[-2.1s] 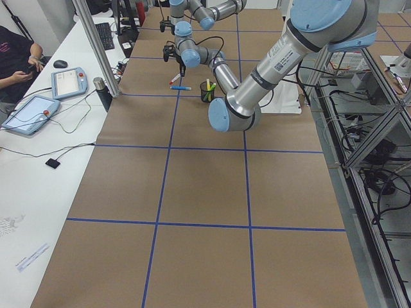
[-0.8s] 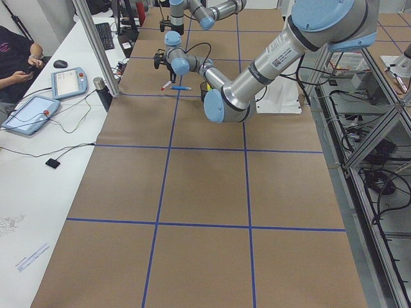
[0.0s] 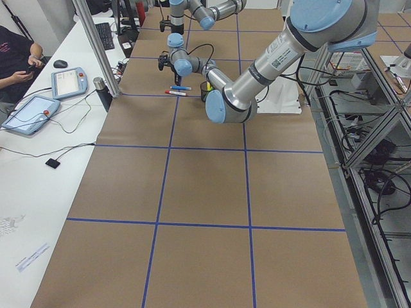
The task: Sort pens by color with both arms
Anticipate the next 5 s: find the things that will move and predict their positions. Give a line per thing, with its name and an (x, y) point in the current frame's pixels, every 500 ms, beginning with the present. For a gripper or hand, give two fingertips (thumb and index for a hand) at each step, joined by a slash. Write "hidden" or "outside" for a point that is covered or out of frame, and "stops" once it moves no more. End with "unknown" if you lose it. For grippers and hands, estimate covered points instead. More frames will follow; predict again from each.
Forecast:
hand on the left: (26, 73)/(33, 74) (26, 72)/(33, 74) (26, 72)/(33, 73) (26, 72)/(33, 73) (26, 72)/(33, 73) (26, 72)/(33, 73) (18, 66)/(25, 66) (9, 59)/(16, 58) stops
hand on the right: (33, 62)/(37, 66) (33, 62)/(37, 66) (33, 62)/(37, 66) (33, 62)/(37, 66) (32, 62)/(37, 66) (32, 62)/(37, 65) (26, 56)/(27, 60) (19, 50)/(16, 55) stops
robot's left gripper: (179, 86)/(179, 81) (179, 86)/(180, 80) (178, 96)/(180, 89) (177, 105)/(178, 98) (176, 108)/(178, 101) stops
robot's right gripper: (178, 56)/(179, 49) (178, 58)/(179, 51) (179, 62)/(182, 56) (188, 65)/(192, 57) (200, 73)/(203, 65) (207, 82)/(209, 73) (213, 86)/(213, 77) (214, 88)/(213, 80) (214, 89)/(213, 82) (214, 90)/(213, 84) (215, 90)/(214, 85)

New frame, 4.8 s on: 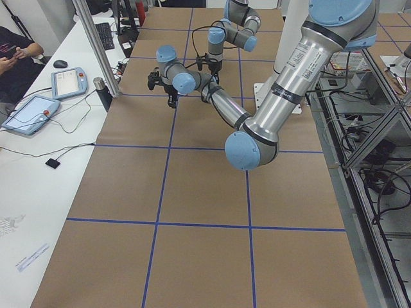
robot's right gripper: (215, 90)/(213, 85) (215, 90)/(214, 86) (215, 89)/(214, 87) (215, 89)/(215, 87) (213, 83)/(213, 81) (214, 71)/(214, 69) (205, 65)/(205, 63) (187, 72)/(187, 71) (174, 80)/(175, 78) (172, 85)/(172, 83) (173, 87)/(173, 84)

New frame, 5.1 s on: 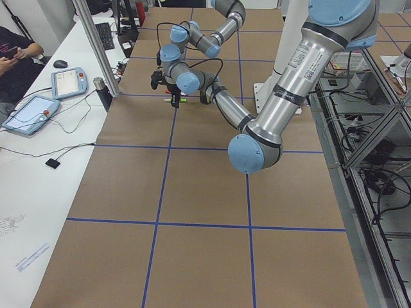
green highlighter: (175, 101) (175, 107) (174, 112) stops
robot's left gripper: (177, 108)/(179, 101) (178, 107)/(179, 100) (179, 98)/(180, 91) (189, 87)/(190, 81) (199, 86)/(201, 80) (200, 83)/(202, 78) (205, 84)/(207, 78) (208, 84)/(210, 79) (205, 84)/(207, 79) (201, 85)/(203, 80) (201, 84)/(203, 79)
robot's right gripper: (173, 88)/(173, 83) (177, 83)/(177, 75) (185, 65)/(184, 58) (188, 54)/(185, 47) (187, 46)/(185, 39) (187, 40)/(185, 33) stops

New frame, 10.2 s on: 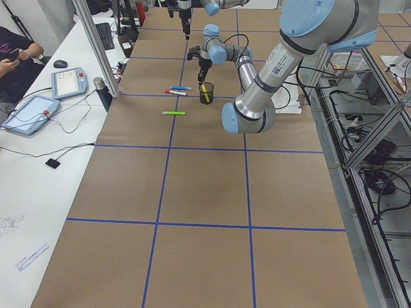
yellow highlighter: (205, 92) (205, 92) (205, 92) (205, 89) (205, 87) (195, 84) (181, 82) (171, 83) (172, 94) (173, 106) (174, 114)
robot's left gripper: (200, 86)/(203, 82) (198, 87)/(200, 83) (198, 87)/(200, 83) (198, 87)/(200, 84) (199, 84)/(200, 83) (196, 75)/(197, 73) (181, 65)/(182, 63) (157, 80)/(158, 78) (150, 99)/(151, 97) (156, 110)/(157, 108) (166, 111)/(167, 110)

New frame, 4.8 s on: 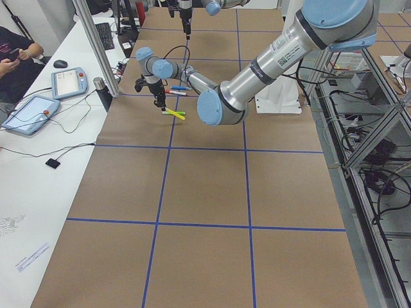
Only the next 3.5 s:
robot's left gripper: (164, 111)/(165, 109) (167, 112)/(168, 110) (163, 111)/(165, 106) (150, 115)/(154, 103) (134, 136)/(143, 121) (125, 169)/(139, 151) (145, 192)/(159, 171) (165, 200)/(178, 178)
robot's right gripper: (188, 40)/(186, 34) (189, 40)/(186, 34) (188, 40)/(186, 34) (184, 35)/(182, 28) (175, 29)/(175, 22) (173, 18)/(172, 13) (182, 7)/(181, 2) (195, 3)/outside

